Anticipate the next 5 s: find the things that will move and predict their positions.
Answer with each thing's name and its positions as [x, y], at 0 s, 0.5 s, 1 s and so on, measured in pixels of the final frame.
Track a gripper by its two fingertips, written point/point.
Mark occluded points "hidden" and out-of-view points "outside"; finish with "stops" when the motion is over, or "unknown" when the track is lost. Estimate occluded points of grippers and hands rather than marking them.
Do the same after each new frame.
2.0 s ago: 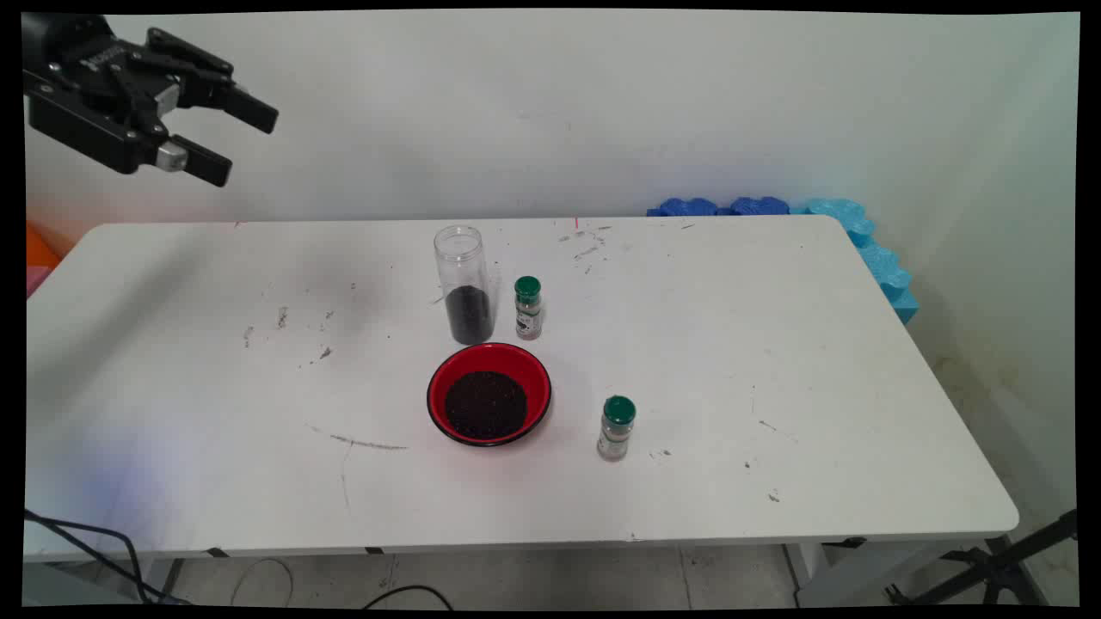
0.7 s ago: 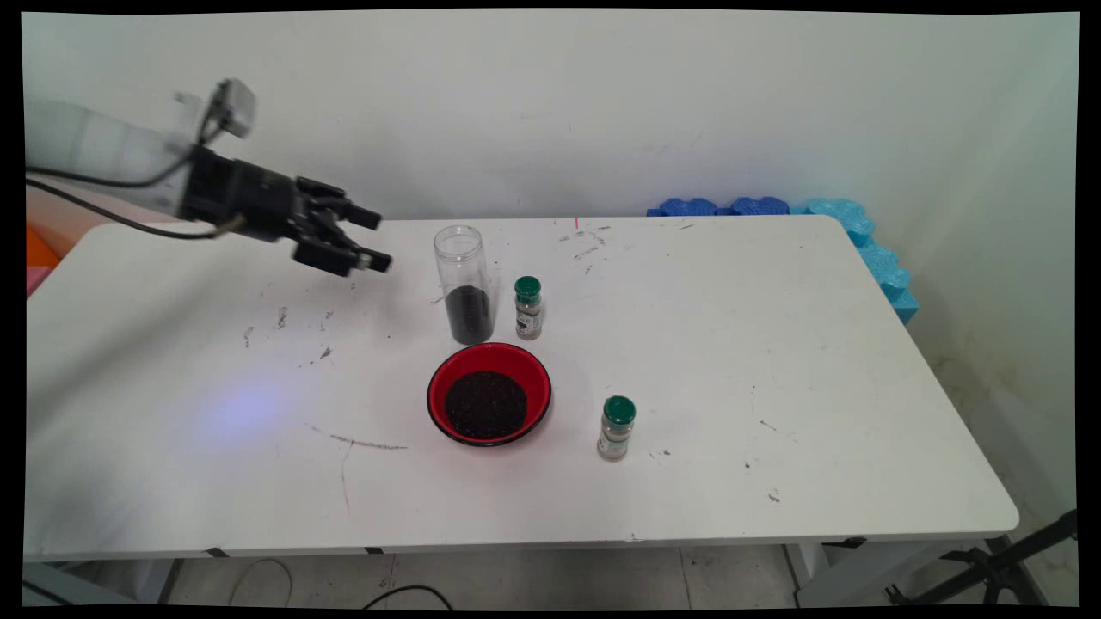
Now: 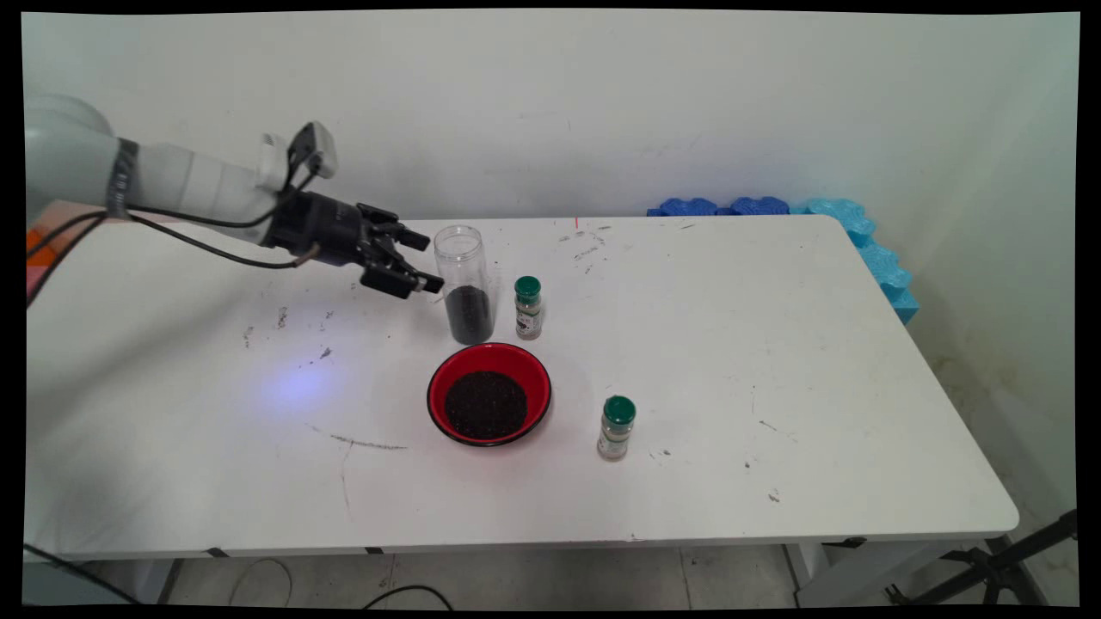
clear jar with black grains: [465, 285] [465, 285] [465, 284] [466, 279] [443, 268] [385, 258] [323, 268] [304, 285] [338, 300] [382, 327] [433, 361]
black two-finger gripper: [442, 285]/[428, 244] [463, 293]/[449, 249] [476, 295]/[465, 254] [481, 290]/[472, 260] [458, 279]/[450, 250] [399, 269]/[395, 238] [336, 283]/[341, 247] [315, 300]/[327, 262] [349, 312]/[365, 275] [395, 334]/[408, 301] [447, 365]/[454, 335]

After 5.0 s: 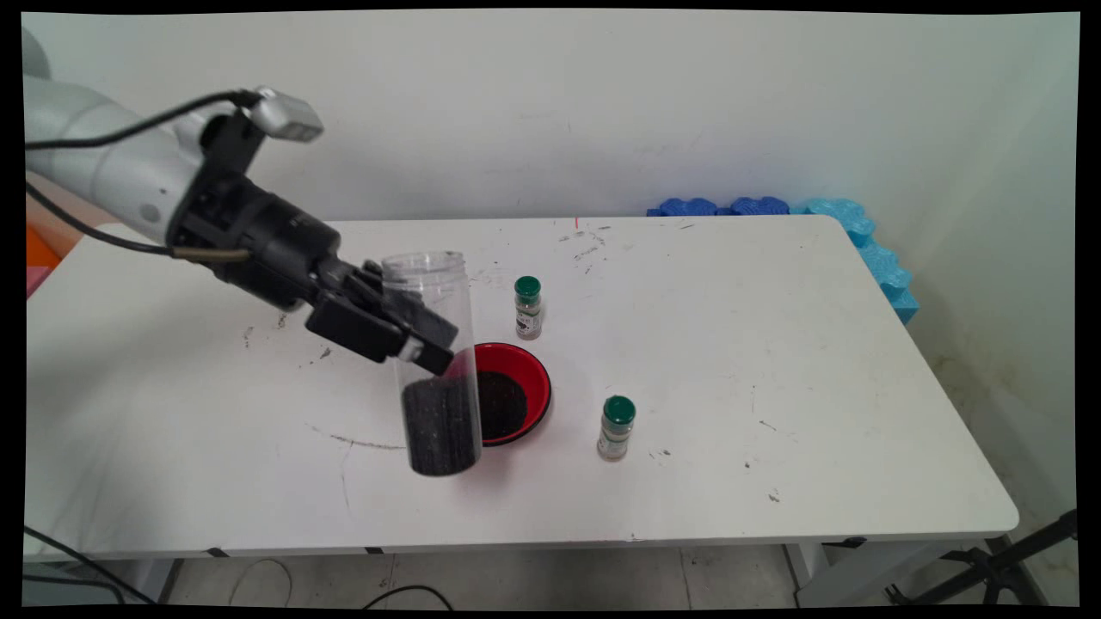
clear jar with black grains: [433, 361] [447, 399] [469, 404] [491, 408] [498, 395] [499, 390] [499, 388] [504, 385] [514, 380] [526, 372] [532, 366]
black two-finger gripper: [447, 365]/[454, 335] [466, 390]/[465, 374] [489, 389]/[478, 384] [512, 387]/[490, 393] [520, 369]/[488, 387] [519, 355]/[478, 389] [516, 348]/[471, 392] [516, 343]/[471, 395] [523, 337]/[482, 394] [533, 331]/[490, 391] [537, 328]/[494, 390]

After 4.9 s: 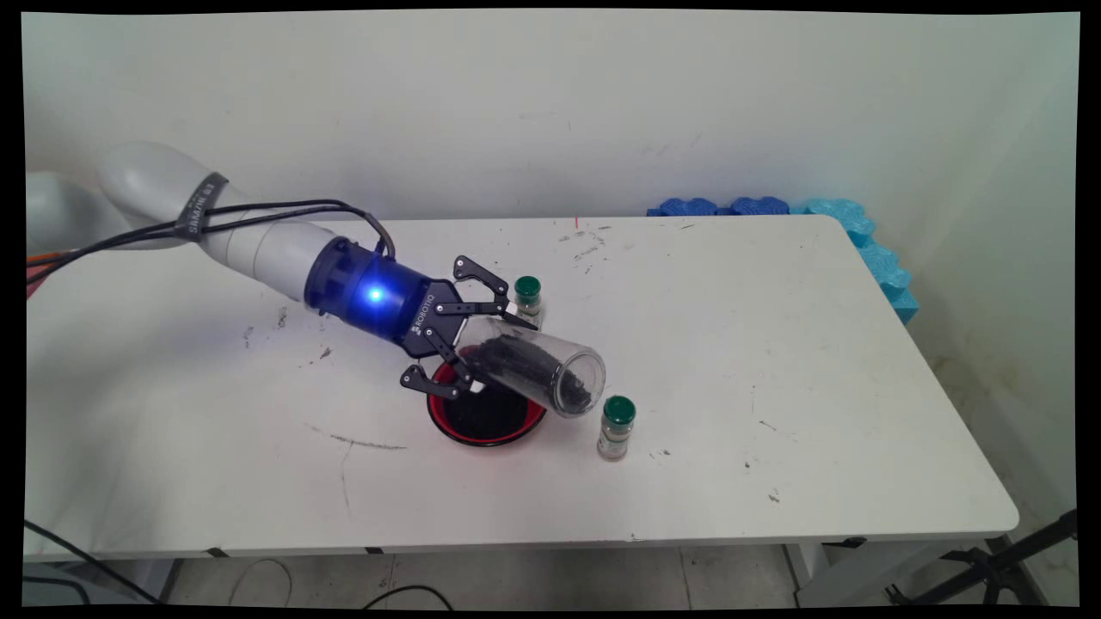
clear jar with black grains: [532, 366] [533, 367] [528, 377] [519, 380] [511, 369] [504, 345] [500, 312] [497, 270] [494, 232] [490, 200] [484, 180]
black two-finger gripper: [537, 328]/[494, 390] [538, 329]/[495, 390] [535, 337]/[492, 390] [532, 342]/[491, 383] [525, 336]/[490, 365] [520, 321]/[494, 334] [514, 296]/[500, 296] [510, 264]/[504, 251] [507, 237]/[505, 212] [504, 213]/[505, 180] [498, 199]/[499, 161]

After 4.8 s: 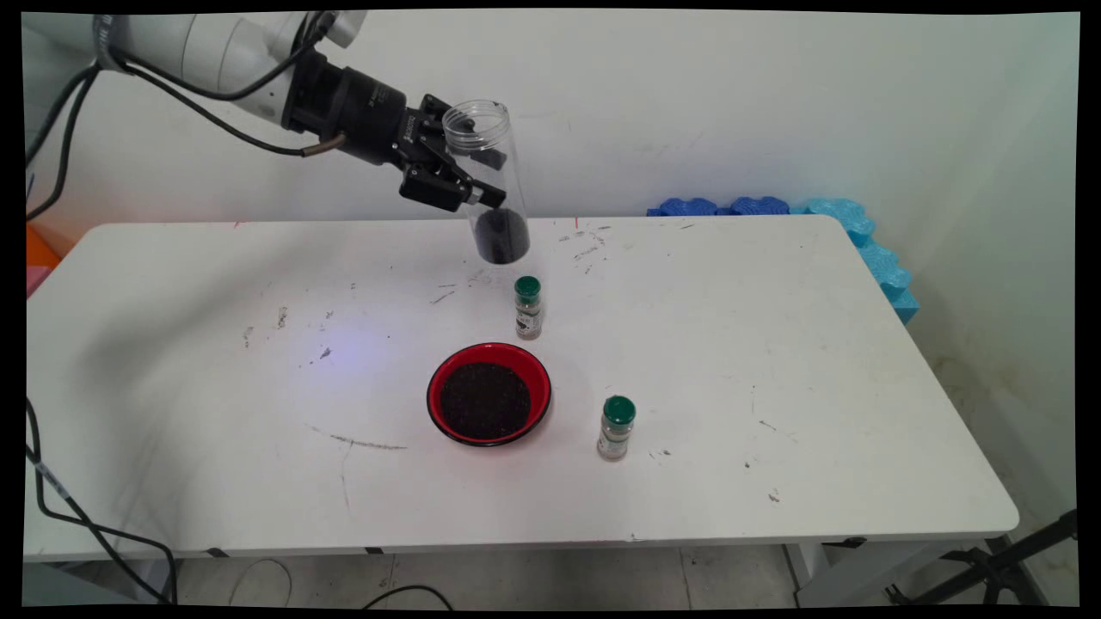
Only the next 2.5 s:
clear jar with black grains: [489, 181] [477, 178] [465, 191] [457, 226] [462, 254] [470, 270]
black two-finger gripper: [502, 199]/[504, 162] [491, 197]/[491, 161] [478, 209]/[477, 173] [470, 241]/[465, 208] [476, 266]/[469, 234] [485, 279]/[476, 250]

